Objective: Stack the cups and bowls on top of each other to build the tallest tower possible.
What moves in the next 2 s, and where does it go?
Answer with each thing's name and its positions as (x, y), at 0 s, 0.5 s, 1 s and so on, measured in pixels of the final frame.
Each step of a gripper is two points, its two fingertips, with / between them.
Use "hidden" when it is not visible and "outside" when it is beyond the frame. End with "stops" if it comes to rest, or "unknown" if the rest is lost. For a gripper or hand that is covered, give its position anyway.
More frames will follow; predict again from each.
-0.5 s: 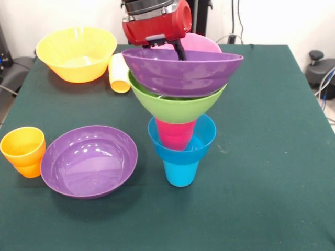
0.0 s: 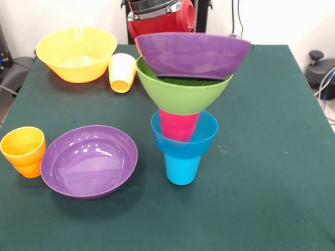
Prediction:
purple shallow bowl: (192, 56) (200, 45) (209, 89) (216, 130) (225, 135)
green bowl: (183, 86) (187, 80) (172, 104) (149, 130) (145, 126)
pink cup: (179, 121) (178, 118) (125, 134) (76, 148) (83, 149)
translucent blue bowl: (184, 132) (177, 132) (125, 150) (63, 164) (60, 163)
light blue cup: (182, 165) (180, 165) (165, 182) (153, 208) (158, 215)
purple shallow bowl: (89, 162) (89, 162) (85, 162) (79, 164) (79, 165)
orange cup: (24, 152) (24, 152) (21, 151) (16, 151) (15, 152)
gripper: (185, 77)/(164, 79) (186, 76)/(166, 78) (185, 76)/(165, 78) (172, 75)/(151, 76) (157, 66)/(136, 68)

